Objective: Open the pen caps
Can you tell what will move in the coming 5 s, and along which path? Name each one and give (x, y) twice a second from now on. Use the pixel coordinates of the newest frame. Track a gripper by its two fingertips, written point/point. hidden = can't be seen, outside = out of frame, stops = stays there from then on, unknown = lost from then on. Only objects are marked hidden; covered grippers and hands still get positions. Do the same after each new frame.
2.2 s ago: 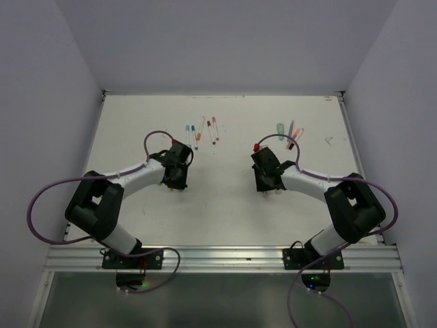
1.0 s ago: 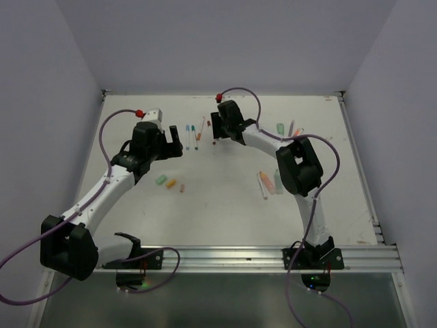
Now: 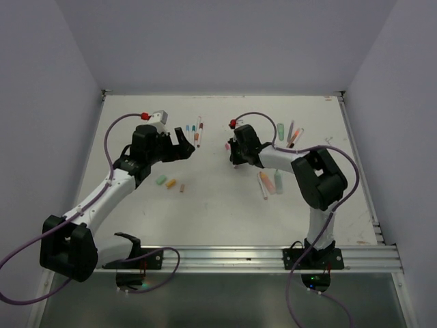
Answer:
white pen with pink end: (231, 156) (219, 163) (213, 163) (209, 164) (208, 164) (210, 166) (213, 169) (218, 175) (229, 194) (248, 188) (258, 188)
pink pen cap: (227, 146) (213, 151) (207, 150) (203, 151) (203, 150) (203, 153) (204, 157) (195, 144) (168, 109) (194, 157) (191, 184)
robot's left gripper: (173, 150)/(193, 148) (194, 146)/(209, 143) (204, 146)/(213, 144) (209, 145)/(209, 144) (208, 144)/(209, 144) (207, 145)/(208, 144) (205, 146)/(206, 146) (204, 144)/(205, 144) (158, 93)/(158, 93) (202, 150)/(203, 150) (193, 183)/(194, 183)
robot's right gripper: (232, 158)/(232, 158) (220, 167)/(221, 167) (213, 164)/(213, 164) (209, 167)/(211, 166) (202, 165)/(207, 161) (203, 167)/(205, 165) (209, 171)/(210, 169) (209, 170)/(210, 168) (223, 203)/(224, 201) (245, 188)/(247, 187) (254, 187)/(257, 187)

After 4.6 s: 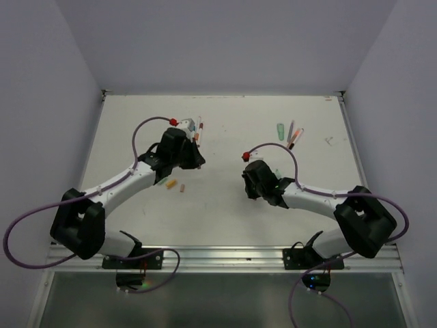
white pen with pink end: (251, 187) (259, 188) stops
pink pen cap: (199, 166) (190, 186) (187, 188) stops
white pen with light blue end: hidden (188, 137) hidden hidden (188, 137) (188, 137) (190, 135) (191, 133) (201, 138) (205, 140) (208, 149)
light blue pen cap: hidden (187, 128) hidden hidden hidden hidden hidden (189, 121) (201, 125) (202, 128) (203, 133)
robot's left gripper: (202, 160)/(203, 160) (192, 184)/(193, 184) (184, 186)/(192, 186) (190, 154)/(208, 155) (183, 134)/(193, 133) (185, 138)/(190, 137) (186, 139)/(186, 139) (191, 134)/(191, 134) (204, 141)/(204, 141) (204, 141)/(205, 141) (198, 136)/(211, 137)
robot's right gripper: (247, 189)/(249, 188) (255, 187)/(258, 186) (251, 185)/(259, 183) (243, 168)/(264, 164) (243, 171)/(265, 167) (242, 172)/(264, 168) (238, 173)/(258, 168) (212, 165)/(228, 159) (197, 155)/(207, 150) (199, 153)/(200, 152) (203, 163)/(205, 161)

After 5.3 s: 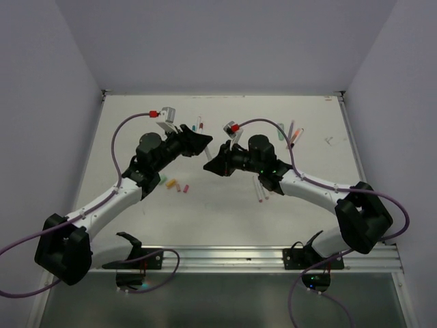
white pen with light blue end: (210, 156) (210, 160) (217, 182) (237, 185) hidden (253, 189) stops
light blue pen cap: hidden (203, 148) (178, 126) hidden (198, 187) (193, 190) (190, 192) stops
robot's left gripper: (203, 136)/(211, 137) (206, 137)/(207, 137) (179, 116)/(180, 116) (185, 105)/(186, 105) (202, 181)/(203, 181) (193, 189)/(194, 189) (188, 188)/(195, 189) (185, 158)/(207, 160) (182, 126)/(197, 125) (188, 125)/(195, 125) (189, 129)/(194, 129)
robot's right gripper: (204, 166)/(206, 165) (205, 170)/(207, 169) (216, 191)/(218, 189) (231, 195)/(233, 194) (245, 196)/(248, 195) (251, 194)/(253, 193) (250, 193)/(259, 190) (242, 177)/(262, 172) (239, 173)/(261, 168) stops

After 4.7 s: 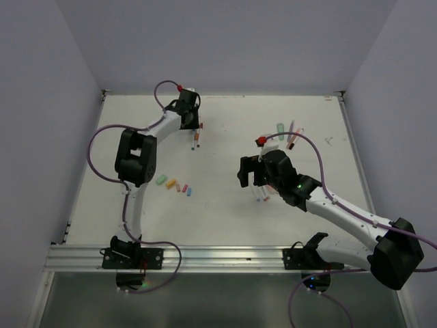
white pen with teal end: (193, 137) (193, 137) (185, 152) (192, 151) (201, 149) (205, 150) (207, 152) (208, 154) (211, 157) (215, 164) (227, 191)
teal pen cap: (193, 128) (192, 128) hidden hidden (201, 133) hidden hidden hidden hidden hidden (154, 101)
robot's left gripper: (189, 127)/(195, 127) (189, 129)/(192, 129) (184, 142)/(186, 142) (196, 132)/(197, 132) (201, 133)/(202, 132) (200, 135)/(209, 134) (207, 133)/(213, 134) (207, 133)/(209, 133) (205, 134)/(207, 134) (203, 133)/(205, 133) (142, 85)/(143, 84)
robot's right gripper: (238, 174)/(261, 168) (239, 175)/(261, 169) (228, 176)/(248, 168) (203, 161)/(218, 156) (196, 155)/(206, 152) (200, 157)/(202, 156) (202, 160)/(204, 159) (203, 162)/(205, 160) (209, 165)/(210, 163) (210, 165)/(212, 163) (226, 202)/(227, 200)

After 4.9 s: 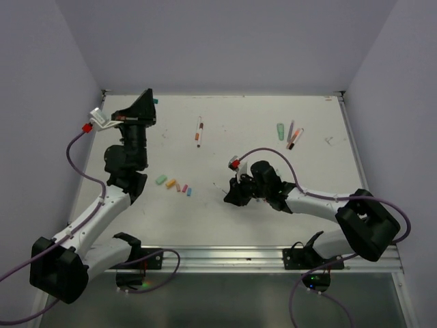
white pen with teal end: (225, 192) (237, 189) (246, 189) (254, 192) stops
teal pen cap: (154, 101) hidden hidden (193, 191) stops
white pen with brown end: (200, 135) (200, 135) (200, 135) (200, 135) (200, 135) (200, 135) (200, 135) (200, 135) (200, 135) (201, 136) (204, 148)
robot's left gripper: (148, 90)/(149, 89) (173, 95)/(175, 94) (201, 175)/(203, 175) (194, 188)/(196, 188) (192, 189)/(196, 189) (189, 177)/(204, 179) (183, 136)/(195, 135) (195, 124)/(203, 124) (199, 136)/(203, 136) (199, 141)/(202, 141) (203, 159)/(203, 159)
robot's right gripper: (224, 198)/(226, 197) (232, 196)/(233, 194) (247, 199)/(249, 198) (252, 195)/(255, 195) (249, 192)/(257, 191) (241, 181)/(258, 177) (241, 175)/(264, 171) (240, 177)/(262, 172) (240, 178)/(262, 173) (240, 177)/(262, 173) (236, 175)/(257, 171)

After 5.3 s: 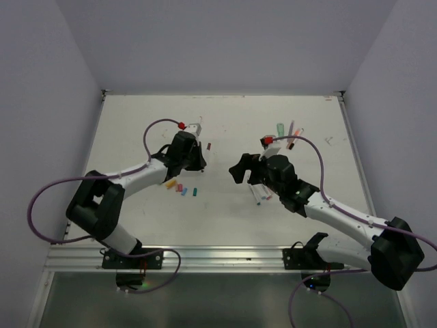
white pen with brown end: (206, 158) (214, 156) (216, 156) (216, 156) (217, 163) (218, 174) (218, 176) (217, 174) (216, 174) (224, 185) (234, 194)
brown pen cap: (208, 146) (217, 144) (220, 143) (218, 143) (215, 150) (213, 160) (212, 161) hidden hidden hidden hidden
robot's left gripper: (205, 164)/(205, 164) (212, 163)/(212, 163) (215, 163)/(215, 163) (215, 164)/(215, 164) (204, 163)/(217, 166) (207, 147)/(216, 151) (215, 154)/(221, 156) (215, 155)/(220, 156) (219, 156)/(220, 156) (216, 151)/(217, 151) (177, 93)/(178, 93)
robot's right gripper: (230, 169)/(249, 166) (217, 160)/(231, 159) (212, 156)/(221, 155) (211, 157)/(214, 157) (213, 160)/(215, 159) (213, 177)/(215, 175) (213, 178)/(214, 177) (212, 176)/(214, 175) (211, 175)/(213, 174) (214, 174)/(216, 172) (229, 200)/(231, 199)

